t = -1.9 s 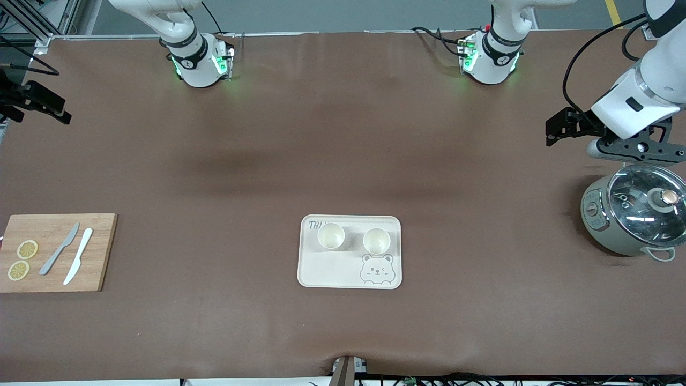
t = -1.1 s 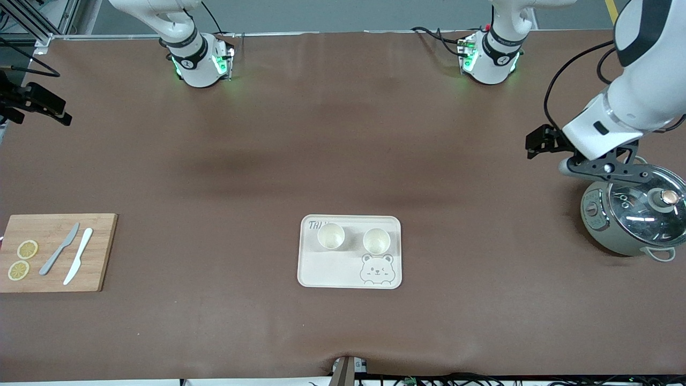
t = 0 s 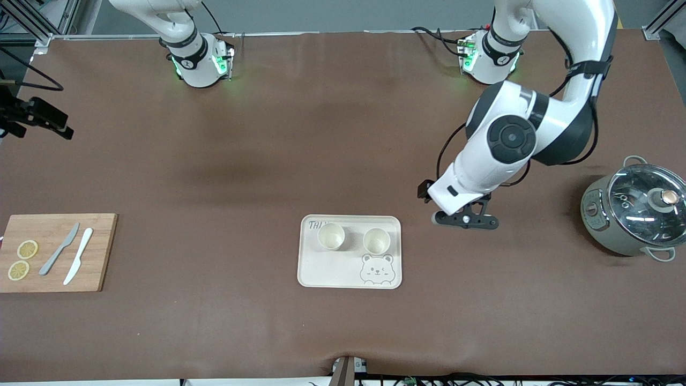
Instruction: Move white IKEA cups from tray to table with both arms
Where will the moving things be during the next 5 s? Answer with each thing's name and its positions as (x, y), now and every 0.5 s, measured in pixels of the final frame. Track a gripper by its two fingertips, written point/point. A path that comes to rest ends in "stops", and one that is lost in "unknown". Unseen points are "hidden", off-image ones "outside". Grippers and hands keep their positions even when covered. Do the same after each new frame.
white cup: (376, 241) (376, 241) (376, 241) (376, 241) (376, 241) (376, 241) (376, 241) (376, 241) (376, 241) (376, 241) (390, 238)
robot's left gripper: (426, 201)/(462, 205) (402, 220)/(437, 223) (385, 240)/(418, 241) (381, 243)/(413, 245) (382, 241)/(412, 242) (379, 239)/(409, 239) (377, 242)/(407, 242) (374, 250)/(404, 250) (375, 250)/(405, 250) (379, 251)/(398, 249) (386, 250)/(387, 250)
robot's right gripper: (28, 135)/(71, 137) (112, 194)/(148, 194) (212, 215)/(245, 222) (241, 222)/(271, 233) (273, 221)/(300, 232) (290, 219)/(317, 231) (299, 218)/(325, 230) (303, 218)/(329, 230) stops

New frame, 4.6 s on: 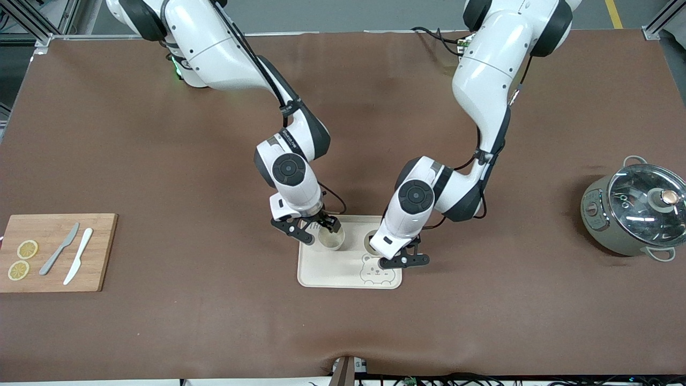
white cup: (331, 237) (332, 236) (334, 235) (334, 234) (333, 233) (329, 233) (325, 234) (274, 226) (191, 206) (142, 199) (132, 206)
white cup: (376, 241) (393, 238) (410, 234) (434, 228) (477, 216) (479, 199) (480, 183) (477, 175) stops
robot's left gripper: (381, 251)/(396, 250) (386, 250)/(387, 249) (398, 237)/(399, 237) (455, 232)/(456, 232) (487, 219)/(489, 219) (500, 195)/(501, 195) (491, 187)/(492, 187) (486, 180)/(487, 180) (484, 175)/(485, 175) stops
robot's right gripper: (306, 217)/(331, 230) (306, 218)/(331, 231) (310, 220)/(333, 231) (316, 224)/(329, 230) (321, 227)/(325, 228) (323, 228)/(324, 229) (315, 230)/(316, 231) (262, 223)/(263, 224) (175, 205)/(177, 205) (125, 201)/(126, 201) (110, 212)/(111, 212)

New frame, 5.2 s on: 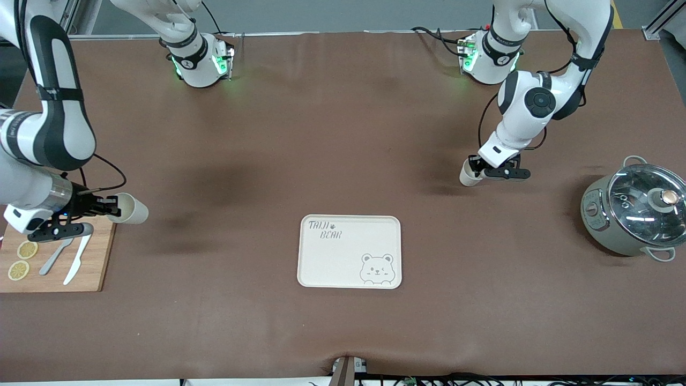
white cup: (129, 209) (142, 213) (154, 218) (161, 224) (163, 228) stops
robot's left gripper: (476, 176)/(483, 176) (467, 173)/(493, 175) (470, 170)/(496, 171) (475, 168)/(502, 170) (482, 159)/(511, 161) (500, 156)/(532, 157) (521, 156)/(557, 156) (543, 148)/(584, 149) (546, 144)/(587, 145) (548, 149)/(591, 151) (564, 151)/(607, 151)
robot's right gripper: (117, 213)/(119, 213) (130, 219)/(132, 218) (145, 222)/(146, 221) (151, 228)/(152, 228) (153, 231)/(154, 231) (153, 232)/(154, 232) (152, 233)/(157, 232) (141, 234)/(166, 230) (121, 233)/(150, 226) (75, 192)/(112, 187) (16, 123)/(64, 119)

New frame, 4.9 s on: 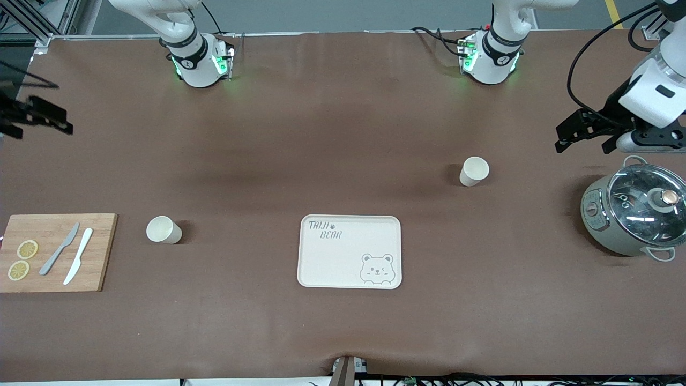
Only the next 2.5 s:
robot's right gripper: (26, 136)/(72, 132) (10, 118)/(58, 115) outside/(49, 118) outside/(8, 120) outside/(26, 128) outside/(22, 135)

